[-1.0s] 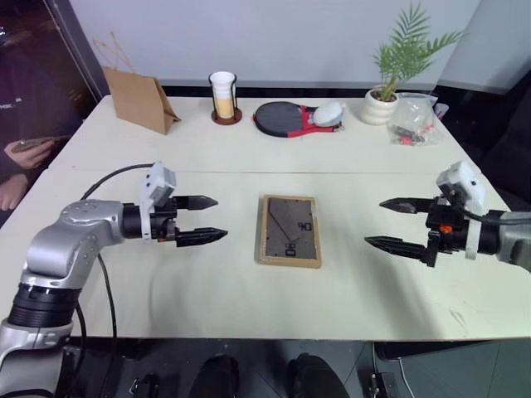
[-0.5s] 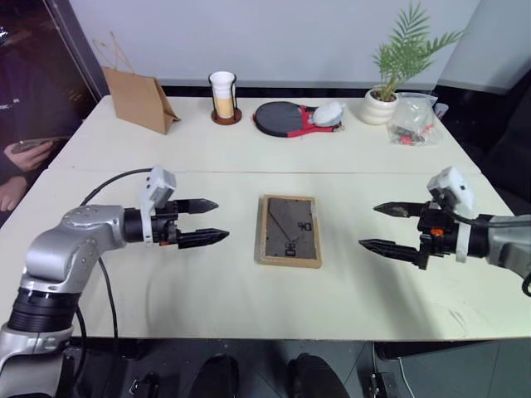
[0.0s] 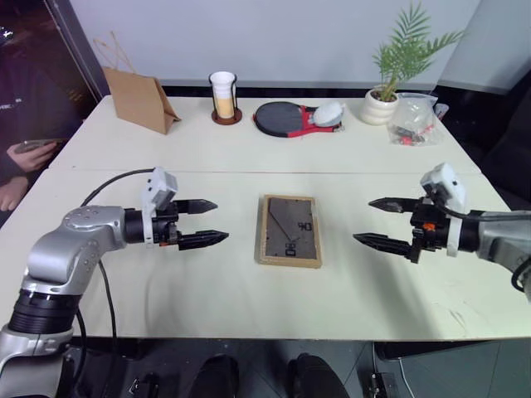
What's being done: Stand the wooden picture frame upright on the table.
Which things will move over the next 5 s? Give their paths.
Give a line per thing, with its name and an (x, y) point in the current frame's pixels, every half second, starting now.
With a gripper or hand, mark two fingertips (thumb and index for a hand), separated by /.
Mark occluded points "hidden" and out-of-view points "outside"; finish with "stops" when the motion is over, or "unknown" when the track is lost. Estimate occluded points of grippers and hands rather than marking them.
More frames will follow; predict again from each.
wooden picture frame: (290, 231) (290, 231) (290, 231) (284, 250) (280, 251) (283, 250) (274, 248) (270, 245) (277, 232) (284, 222) (286, 219)
left gripper: (218, 206)/(229, 235) (240, 218)/(245, 232) (260, 230)/(260, 232) (256, 253)/(256, 256) (224, 250)/(227, 256) (256, 267)/(263, 265) (257, 265)/(264, 263) (256, 265)/(262, 262) (261, 254)/(267, 250) (266, 245)/(272, 242) (268, 243)/(274, 240)
right gripper: (368, 203)/(353, 235) (345, 213)/(338, 229) (319, 226)/(319, 228) (309, 240)/(309, 244) (337, 244)/(336, 246) (327, 255)/(327, 257) (310, 260)/(310, 262) (300, 263)/(300, 266) (300, 219)/(300, 228) (298, 187)/(291, 209) (300, 185)/(292, 211)

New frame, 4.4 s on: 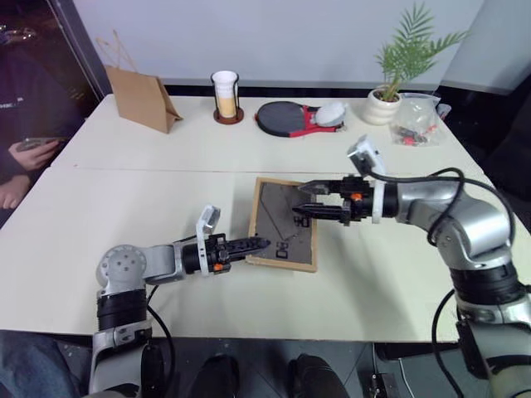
wooden picture frame: (284, 223) (286, 220) (288, 217) (290, 215) (287, 216) (284, 216) (283, 220) (284, 225) (280, 217) (273, 213) (266, 208)
left gripper: (265, 245)/(271, 242) (268, 243)/(274, 240) (270, 241)/(276, 238) (272, 240)/(278, 236) (269, 240)/(275, 237) (265, 241)/(271, 237) (263, 246)/(269, 242) (249, 258)/(254, 251) (227, 269)/(234, 270) (220, 267)/(229, 273) (213, 264)/(224, 276)
right gripper: (297, 187)/(291, 209) (299, 185)/(292, 211) (302, 183)/(292, 213) (304, 183)/(295, 216) (300, 182)/(296, 209) (296, 180)/(297, 203) (293, 187)/(296, 194) (292, 190)/(296, 194) (289, 196)/(291, 202) (286, 212)/(286, 222) (282, 228)/(281, 242)
hand on the left: (25, 194)/(14, 207) (23, 194)/(13, 208) (22, 195)/(11, 208) (21, 195)/(10, 208) (20, 196)/(10, 209) (20, 196)/(9, 210) (20, 197)/(9, 210) (19, 198)/(7, 211) (15, 200)/(3, 213) stops
hand on the right: (26, 142)/(58, 142) (24, 142)/(56, 142) (22, 142)/(55, 142) (21, 142)/(53, 142) (20, 143)/(53, 142) (19, 143)/(52, 143) (19, 143)/(52, 143) (18, 145)/(51, 145) (12, 147)/(46, 147) stops

